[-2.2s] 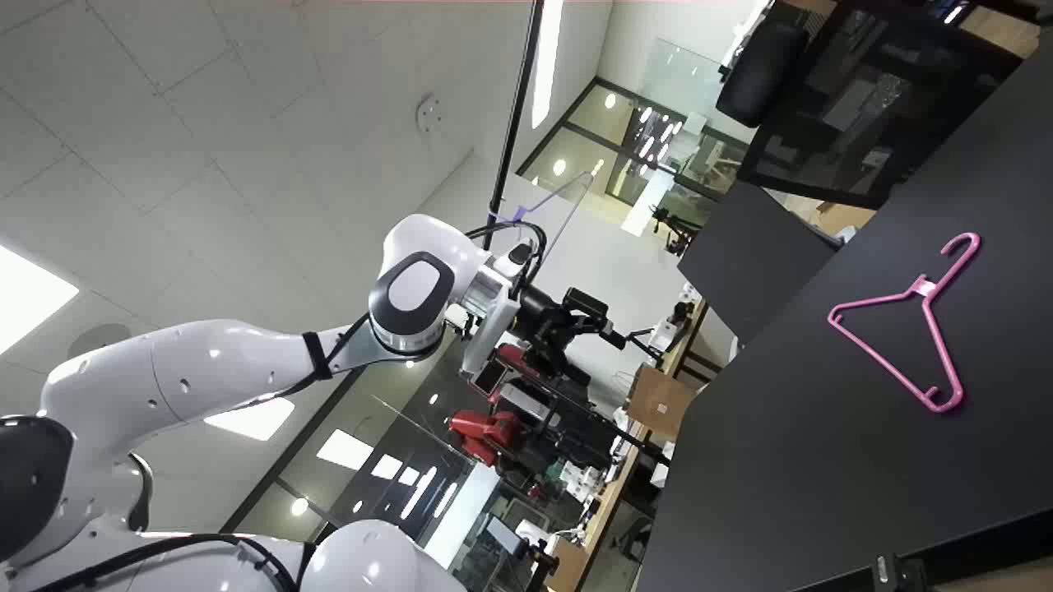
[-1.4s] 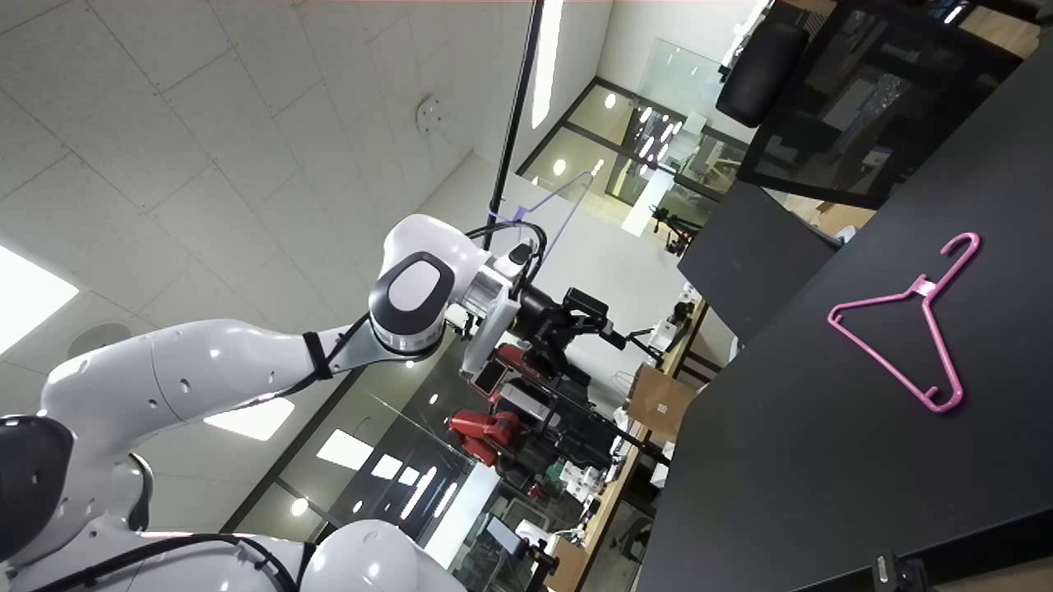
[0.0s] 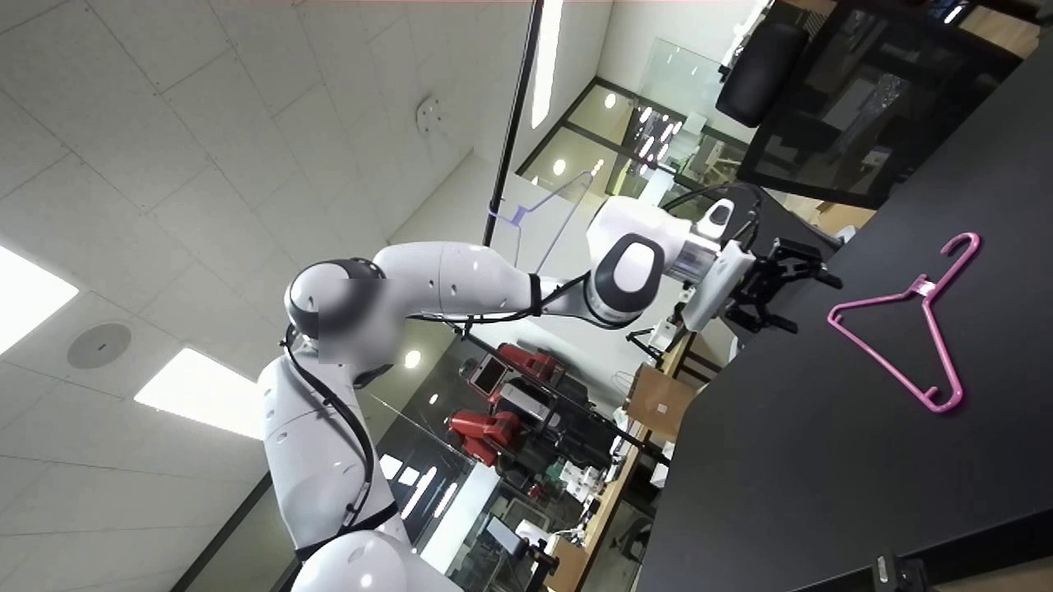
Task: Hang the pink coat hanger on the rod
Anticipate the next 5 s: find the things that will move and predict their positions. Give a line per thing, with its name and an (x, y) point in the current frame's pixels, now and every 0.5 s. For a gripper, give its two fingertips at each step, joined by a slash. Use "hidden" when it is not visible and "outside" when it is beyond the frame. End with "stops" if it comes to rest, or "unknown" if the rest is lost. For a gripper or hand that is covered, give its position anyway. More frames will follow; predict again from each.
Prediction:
pink coat hanger: (913, 324) (913, 324) (913, 324) (907, 327) (887, 331) (863, 328) (829, 271) (804, 130) (719, 75) (697, 70) (678, 54)
gripper: (838, 284)/(798, 326) (918, 276)/(865, 320) (960, 288)/(895, 326) (954, 310)/(917, 330) (892, 337)/(887, 340) (878, 330)/(874, 333) (829, 254)/(828, 259) (791, 82)/(794, 89) (674, 47)/(678, 50) (671, 45)/(675, 49) (641, 31)/(645, 34)

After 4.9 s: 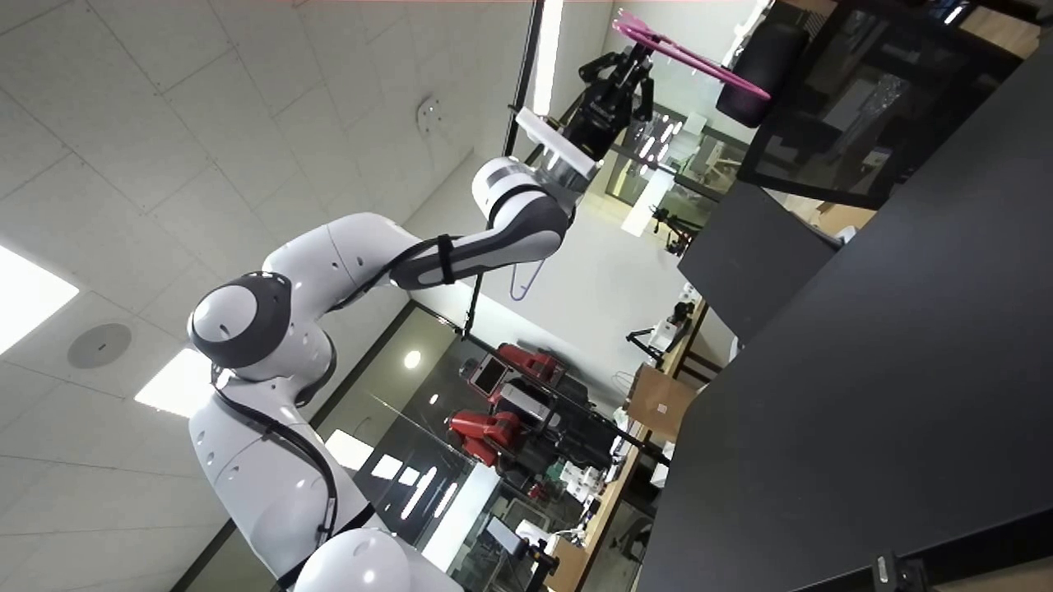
pink coat hanger: (686, 58) (625, 35) (574, 39) (563, 36) (564, 36) (565, 43) (568, 45) (572, 43) (577, 40) (583, 37) (590, 35)
gripper: (649, 33)/(654, 36) (589, 30)/(594, 31) (538, 45)/(543, 45) (531, 41)/(536, 41) (532, 41)/(537, 41) (538, 47)/(542, 47) (538, 52)/(543, 51) (545, 49)/(549, 49) (551, 46)/(556, 46) (555, 38)/(559, 38) (566, 36)/(571, 36)

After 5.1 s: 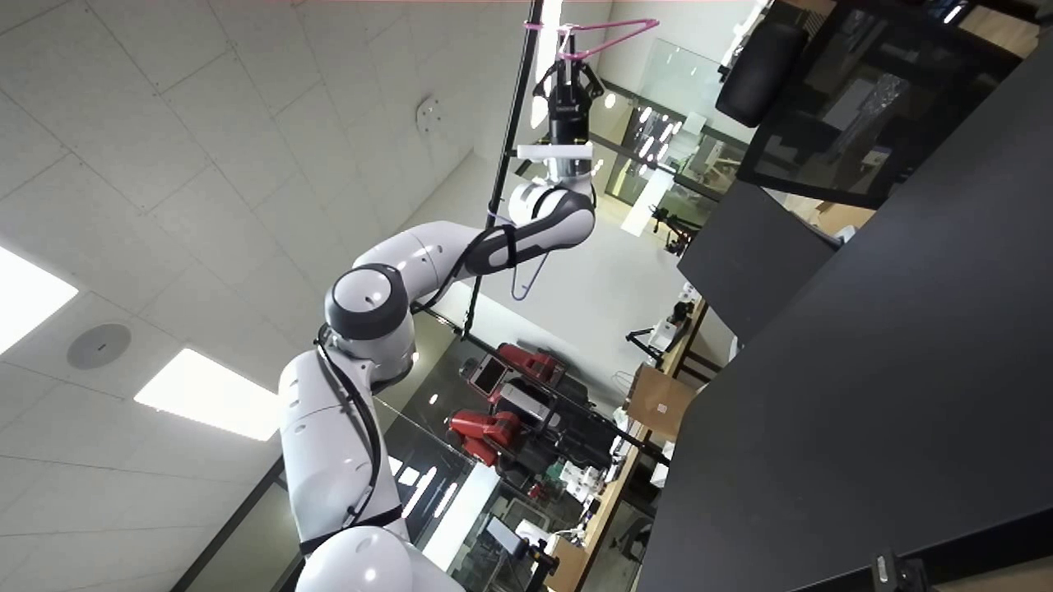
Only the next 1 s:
gripper: (564, 36)/(572, 35) (562, 41)/(595, 46) (546, 73)/(589, 87)

